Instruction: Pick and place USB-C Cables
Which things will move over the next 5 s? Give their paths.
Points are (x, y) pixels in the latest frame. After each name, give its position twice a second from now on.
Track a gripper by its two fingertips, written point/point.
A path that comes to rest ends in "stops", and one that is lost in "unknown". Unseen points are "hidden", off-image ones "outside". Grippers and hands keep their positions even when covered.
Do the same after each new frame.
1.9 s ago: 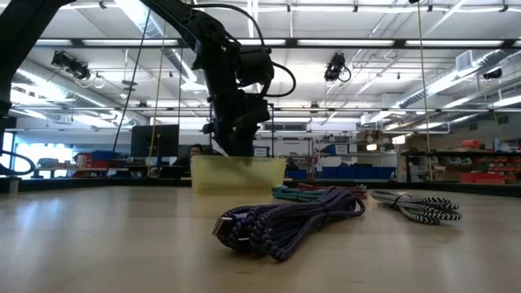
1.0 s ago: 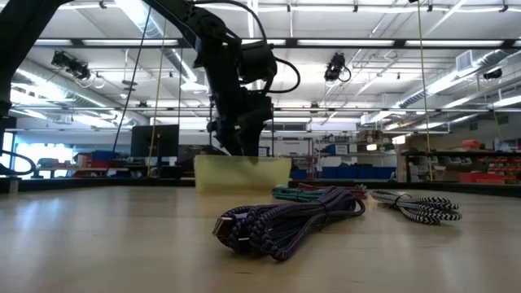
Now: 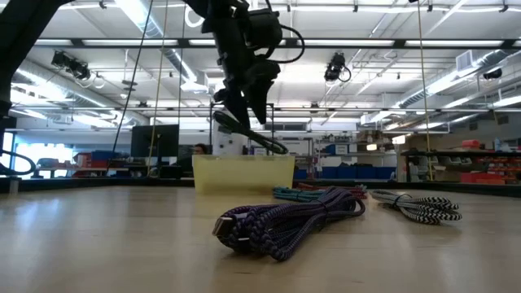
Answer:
dark green cable bundle: (250, 133) (252, 133) (255, 133) (255, 133) (255, 133) (260, 132) (273, 129) (268, 130) (264, 132) (265, 96) (258, 40)
robot's left gripper: (249, 129)/(264, 123) (252, 128)/(270, 121) (253, 129)/(270, 120) (254, 128)/(267, 121) (233, 132)/(248, 128) (268, 123)/(289, 113) (274, 120)/(292, 111) (265, 124)/(271, 116) (262, 125)/(269, 117) (261, 91)/(270, 79) (255, 36)/(261, 18)
robot's right gripper: outside outside outside outside outside outside outside outside (357, 9)/(357, 12) (346, 33)/(347, 35) (302, 41)/(305, 49)

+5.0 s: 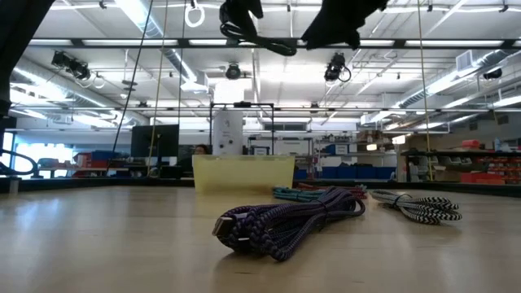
dark green cable bundle: (258, 40) (256, 39) (257, 45) (258, 52) (259, 58) (248, 71) (238, 85) (235, 101) (244, 123) (250, 142) (249, 154)
robot's left gripper: (255, 36)/(261, 18) (253, 36)/(258, 17) (256, 34)/(261, 14) (257, 34)/(263, 14) outside outside outside outside stops
robot's right gripper: (302, 41)/(305, 49) (283, 22)/(284, 38) (271, 55)/(272, 70) (267, 58)/(267, 60) (276, 74)/(276, 75) (284, 85)/(285, 87) (268, 98)/(268, 99) (267, 131)/(267, 132) (276, 145)/(276, 146) (280, 144)/(280, 145) (280, 162)/(280, 163)

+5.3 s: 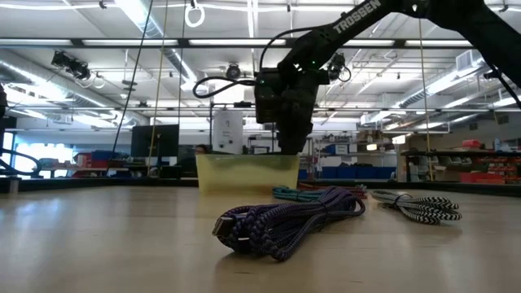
dark green cable bundle: (248, 160) (249, 161) (251, 173) (252, 175) (252, 181) stops
red cable bundle: (332, 190) (332, 190) (332, 190) (332, 190) (332, 190) (332, 190) (332, 190) (332, 190) (335, 189) (340, 186) (379, 123)
robot's right gripper: (283, 163)/(283, 164) (284, 163)/(283, 165) (283, 163)/(283, 164) (285, 165)/(285, 168) (283, 148)/(282, 151) (335, 113)/(336, 116) (351, 139)/(355, 143) (331, 171)/(343, 175) (333, 198)/(345, 198) (352, 188)/(354, 188) (393, 118)/(393, 120)

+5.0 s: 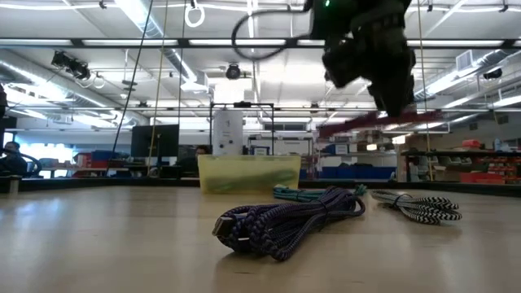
red cable bundle: (379, 123) (296, 87) (253, 120) (252, 144) (253, 143) (253, 144) (255, 154) (258, 165) (260, 173) stops
robot's right gripper: (393, 118)/(393, 120) (306, 89)/(307, 91) (266, 121)/(266, 122) (270, 147)/(270, 148) (270, 147)/(270, 148) (269, 145)/(269, 146) (278, 158)/(278, 159) (277, 159)/(275, 163) (267, 138)/(265, 142) (292, 105)/(298, 108) (303, 95)/(310, 97)

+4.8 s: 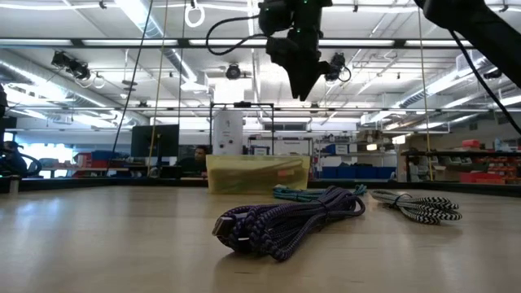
robot's right gripper: (296, 97)/(303, 99) (323, 82)/(330, 83) outside/(376, 0) outside (382, 87)/(390, 92) (361, 143)/(370, 148) (353, 170)/(372, 176) (346, 187)/(364, 193) (372, 191)/(380, 193) (356, 157)/(356, 157) (361, 105)/(366, 109)

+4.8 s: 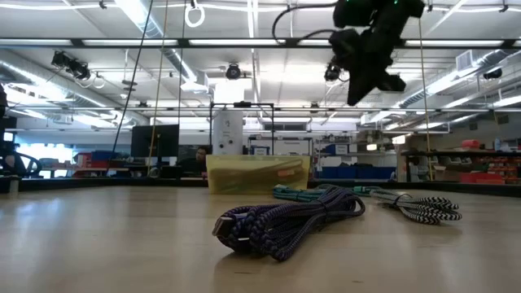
teal cable bundle: (349, 191) (349, 191) (349, 191) (349, 191) (349, 191) (351, 190) (349, 135) (346, 43) (344, 4) stops
robot's right gripper: (349, 104)/(350, 104) (368, 131)/(381, 135) (358, 175)/(371, 175) (360, 188)/(371, 186) (366, 197)/(377, 195) (373, 199)/(377, 198) (394, 148)/(394, 148) (344, 37)/(345, 38) (343, 8)/(343, 8) outside outside

